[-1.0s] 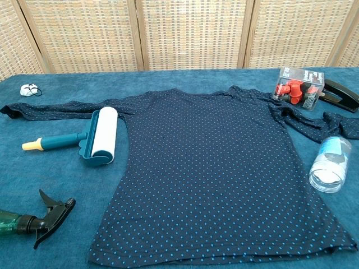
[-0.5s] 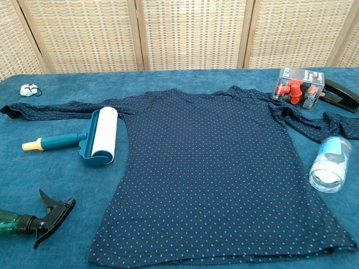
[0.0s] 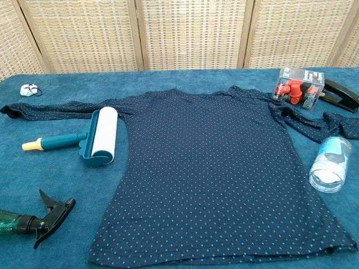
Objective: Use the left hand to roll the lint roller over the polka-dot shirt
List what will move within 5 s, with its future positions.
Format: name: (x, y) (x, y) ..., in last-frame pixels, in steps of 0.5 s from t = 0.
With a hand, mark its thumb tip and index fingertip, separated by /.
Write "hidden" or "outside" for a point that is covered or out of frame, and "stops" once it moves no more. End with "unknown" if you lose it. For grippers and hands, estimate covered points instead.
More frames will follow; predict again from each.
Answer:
teal lint roller with white roll: (84, 138) (84, 138) (84, 138) (84, 138) (84, 138) (84, 138) (84, 137) (86, 129) (96, 117) (112, 120) (129, 129)
left robot hand: outside outside (8, 111)/(19, 94) (25, 122)/(31, 109) (39, 139)/(43, 122) (47, 146)/(49, 131) (52, 150)/(54, 135) (54, 140)/(56, 126) (62, 125)/(66, 111) (78, 123)/(83, 109) (95, 127)/(101, 114)

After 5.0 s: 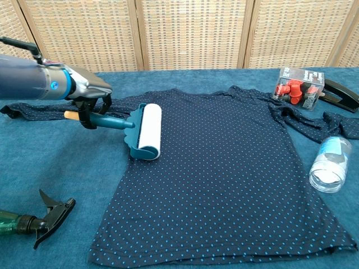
teal lint roller with white roll: (129, 129) (150, 131) (185, 135) (177, 135) (126, 130) (115, 130) (144, 131) (173, 133) (166, 133) (125, 127) (100, 131)
left robot hand: (95, 127)/(101, 114) (116, 131)/(122, 117) (148, 139)/(154, 124) (142, 137)/(148, 122) (92, 131)/(99, 117) (81, 132)/(88, 119) (110, 134)/(116, 120) (138, 138)/(144, 123) (131, 137)/(136, 122) (91, 131)/(98, 116) (63, 134)/(89, 100)

